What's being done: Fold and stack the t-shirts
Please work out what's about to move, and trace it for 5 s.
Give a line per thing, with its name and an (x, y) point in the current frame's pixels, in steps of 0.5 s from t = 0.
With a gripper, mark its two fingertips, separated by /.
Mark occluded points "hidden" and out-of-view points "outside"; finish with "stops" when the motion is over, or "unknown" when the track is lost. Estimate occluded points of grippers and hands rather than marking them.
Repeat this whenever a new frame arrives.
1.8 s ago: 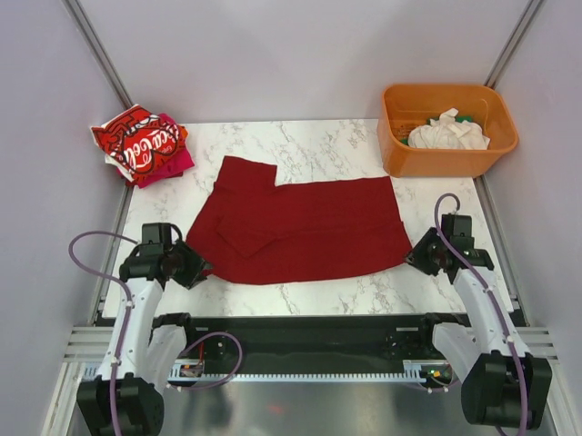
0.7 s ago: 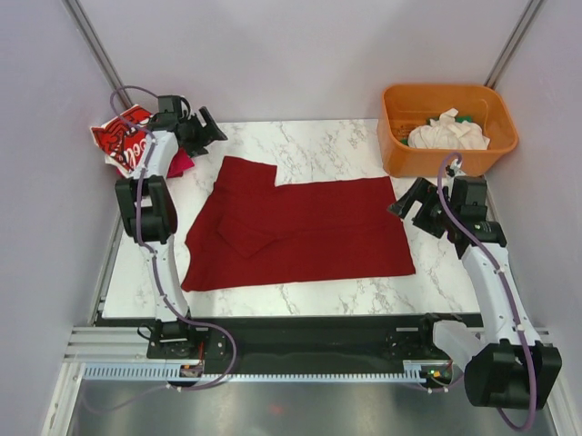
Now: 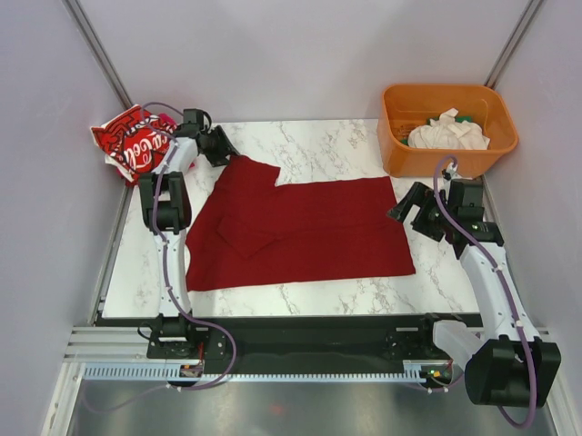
robot's left gripper: (231, 163)/(240, 156) (229, 162)/(242, 152) (218, 194)/(237, 184) (239, 256)/(255, 249) (242, 256)/(256, 250) (246, 254)/(252, 252) (249, 251)/(249, 251) (259, 212)/(259, 212) (245, 190)/(268, 185) (227, 156)/(246, 150) (229, 160)/(246, 153)
robot's right gripper: (389, 213)/(413, 226) (387, 218)/(411, 231) (382, 223)/(406, 235) (378, 225)/(402, 235) (379, 226)/(403, 236) (377, 228)/(402, 237) stops

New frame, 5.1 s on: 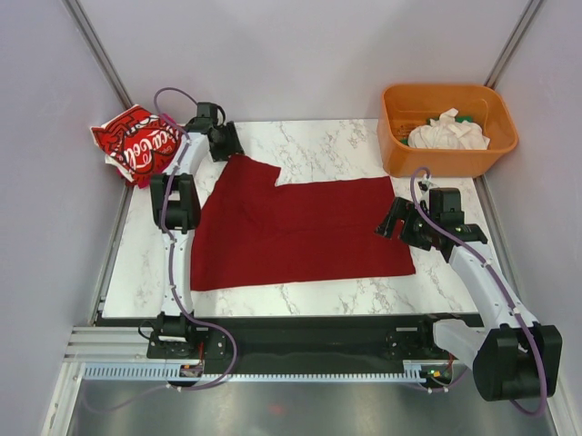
dark red t-shirt: (293, 231) (293, 231) (293, 231) (293, 231) (293, 231) (293, 231) (291, 231) (288, 230) (288, 230) (288, 227) (288, 220)
robot's left gripper: (231, 159)/(245, 154) (243, 161)/(243, 161) (234, 136)/(234, 136) (226, 163)/(248, 156) (234, 164)/(253, 160) (243, 162)/(243, 162) (223, 158)/(223, 158) (202, 167)/(202, 167) (205, 166)/(205, 166) (210, 162)/(210, 162) (219, 143)/(219, 143)
robot's right gripper: (376, 231)/(401, 239) (376, 231)/(402, 240) (376, 216)/(401, 226) (374, 211)/(400, 221) (374, 212)/(400, 221) (374, 213)/(400, 222) (365, 190)/(392, 197) (348, 167)/(375, 171) (350, 170)/(373, 172) (362, 170)/(362, 170) (367, 158)/(367, 158)

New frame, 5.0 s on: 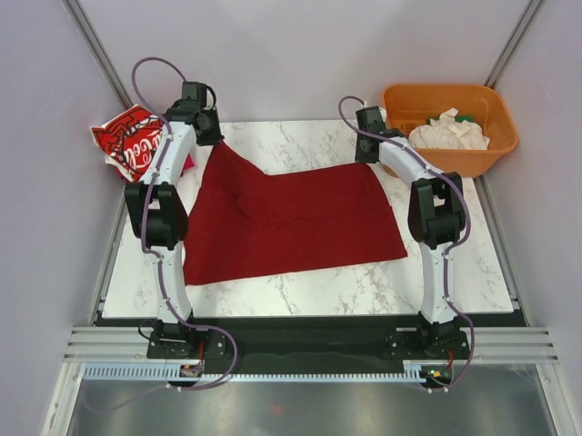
dark red t-shirt: (287, 220) (289, 223) (292, 235) (293, 243) (293, 243) (293, 243) (294, 242) (294, 239) (300, 226) (296, 228) (291, 232)
robot's left gripper: (219, 143)/(219, 143) (222, 166)/(222, 166) (219, 227)/(219, 227) (215, 240)/(215, 240) (199, 255)/(229, 247) (193, 257)/(219, 243) (192, 259)/(215, 247) (207, 235)/(207, 235) (258, 158)/(258, 158) (289, 152)/(291, 152) (275, 141)/(295, 137)
robot's right gripper: (366, 160)/(366, 160) (376, 167)/(376, 167) (384, 189)/(384, 189) (389, 206)/(389, 206) (379, 223)/(409, 229) (371, 205)/(399, 210) (374, 210)/(398, 215) (367, 230)/(367, 230) (354, 263)/(354, 263) (310, 300)/(310, 300) (289, 295)/(318, 292)

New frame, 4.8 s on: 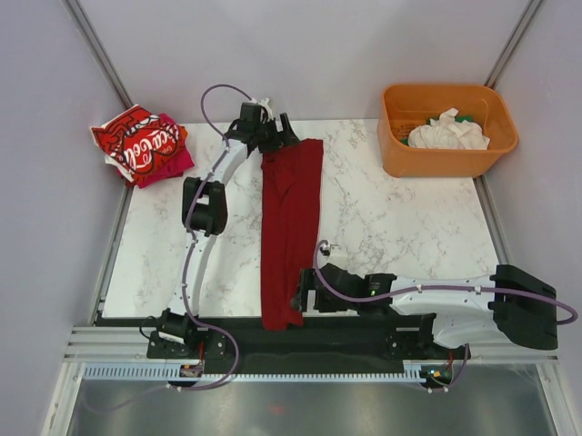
dark red t-shirt: (291, 232) (291, 232) (291, 232) (291, 232) (291, 232) (289, 232) (284, 232) (283, 232) (287, 233) (293, 233) (296, 217)
robot's left gripper: (280, 148)/(299, 143) (250, 105)/(276, 102) (236, 279)/(262, 276) (250, 312)/(273, 304) (261, 323)/(273, 319) (261, 311)/(261, 311) (238, 310)/(238, 310) (238, 310)/(238, 310) (246, 316)/(246, 316) (268, 321)/(268, 321) (280, 284)/(280, 284)
robot's right gripper: (292, 303)/(319, 302) (293, 294)/(323, 289) (319, 292)/(347, 290) (325, 286)/(354, 285) (328, 284)/(356, 283) (312, 310)/(336, 307) (286, 329)/(308, 325) (280, 327)/(291, 324) (297, 319)/(297, 319) (330, 323)/(330, 323) (328, 270)/(328, 270)

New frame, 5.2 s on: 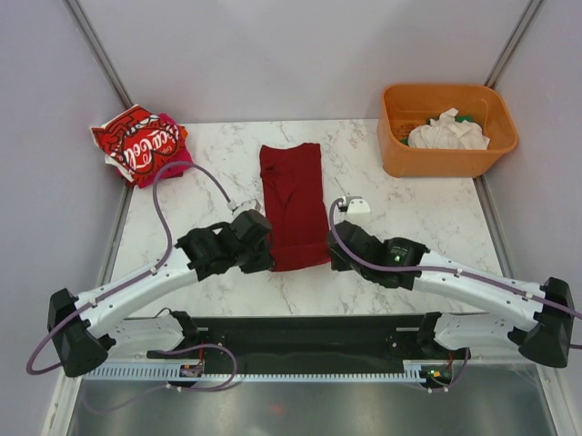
robot's left gripper: (274, 264)/(274, 264) (274, 229)/(274, 229) (259, 210)/(282, 205) (253, 187)/(271, 183) (272, 240)/(278, 239) (274, 246)/(279, 246) (264, 245)/(284, 243) (257, 258)/(277, 256) (256, 262)/(275, 260) (262, 268)/(281, 267) (282, 262)/(283, 262)
robot's right gripper: (332, 253)/(332, 253) (332, 224)/(332, 224) (320, 196)/(345, 195) (325, 181)/(332, 181) (296, 227)/(298, 227) (292, 220)/(293, 219) (308, 169)/(330, 167) (326, 238)/(348, 235) (316, 245)/(331, 244) (329, 256)/(329, 256) (329, 257)/(329, 257)

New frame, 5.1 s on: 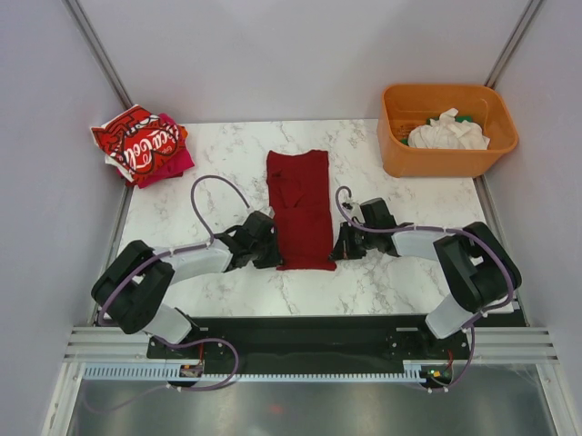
dark red t-shirt: (301, 212) (304, 229) (303, 224) (302, 213) (301, 211) (301, 208) (301, 208) (301, 208) (304, 211) stops
robot's left gripper: (283, 263)/(283, 263) (281, 285)/(281, 285) (289, 242)/(289, 242) (276, 208)/(276, 208) (269, 191)/(283, 186) (260, 173)/(283, 164) (271, 199)/(291, 193) (269, 197)/(287, 191) (253, 181)/(274, 174) (278, 227)/(295, 224) (279, 240)/(294, 235)
robot's right gripper: (330, 259)/(330, 259) (338, 279)/(338, 279) (333, 230)/(333, 230) (327, 199)/(327, 199) (314, 180)/(331, 183) (327, 156)/(346, 160) (322, 222)/(322, 222) (321, 231)/(322, 232) (324, 215)/(328, 215) (315, 187)/(317, 188) (326, 191)/(329, 192)

